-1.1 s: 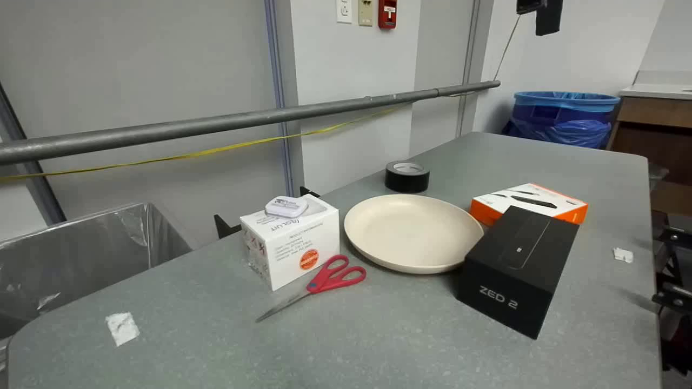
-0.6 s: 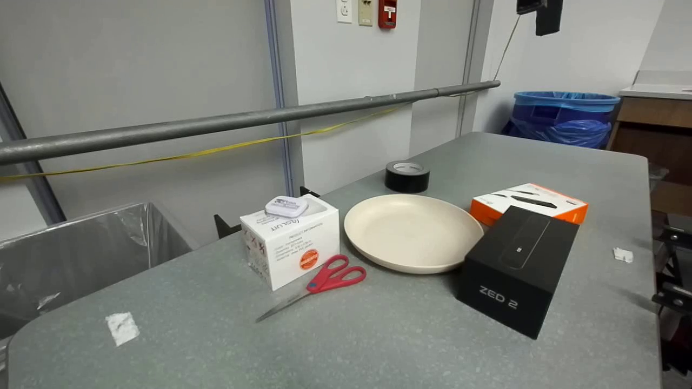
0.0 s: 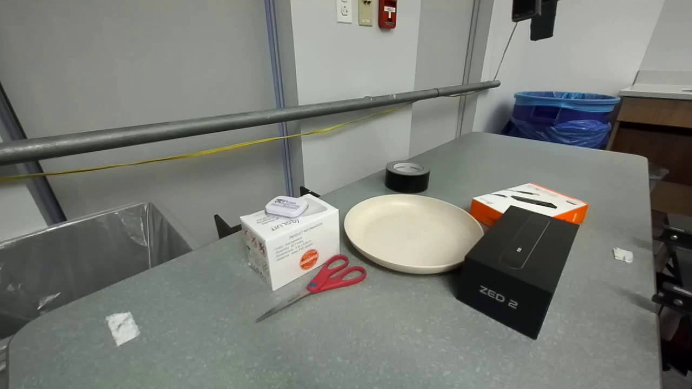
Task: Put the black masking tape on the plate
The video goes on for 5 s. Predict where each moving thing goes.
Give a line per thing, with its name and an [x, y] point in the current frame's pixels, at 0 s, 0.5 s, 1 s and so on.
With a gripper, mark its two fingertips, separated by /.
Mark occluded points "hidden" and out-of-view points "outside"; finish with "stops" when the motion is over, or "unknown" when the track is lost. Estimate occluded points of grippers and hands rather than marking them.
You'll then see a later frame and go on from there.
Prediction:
black tape roll: [408, 177] [408, 177] [408, 177] [408, 177] [408, 177] [408, 177] [408, 177] [408, 177] [405, 176] [402, 175] [390, 156]
gripper: [540, 36]/[524, 19] [478, 79]/[457, 78] [452, 90]/[429, 91] [451, 89]/[427, 90] [444, 100]/[420, 102] [426, 127]/[403, 131] [419, 145]/[396, 151] [415, 158]/[392, 164] [409, 170]/[388, 177] [396, 172]/[388, 175] [381, 151]/[375, 153]

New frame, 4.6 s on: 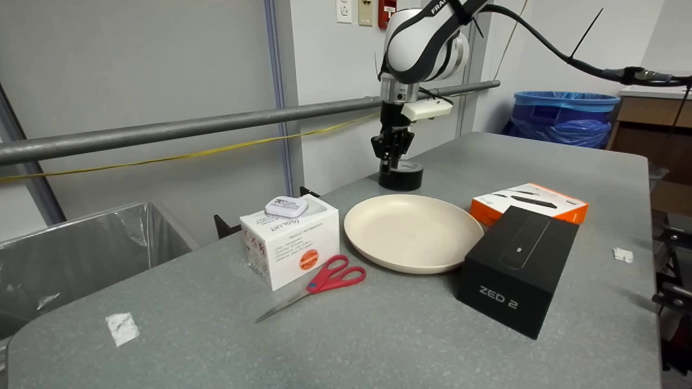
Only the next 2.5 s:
black tape roll: [401, 175] [387, 152] [397, 174] [410, 200] [418, 219] [418, 219]
gripper: [393, 170]/[387, 172] [379, 146]/[373, 148] [397, 163]/[393, 167] [420, 217]/[419, 224] [415, 217]/[414, 233] [409, 194]/[405, 219]

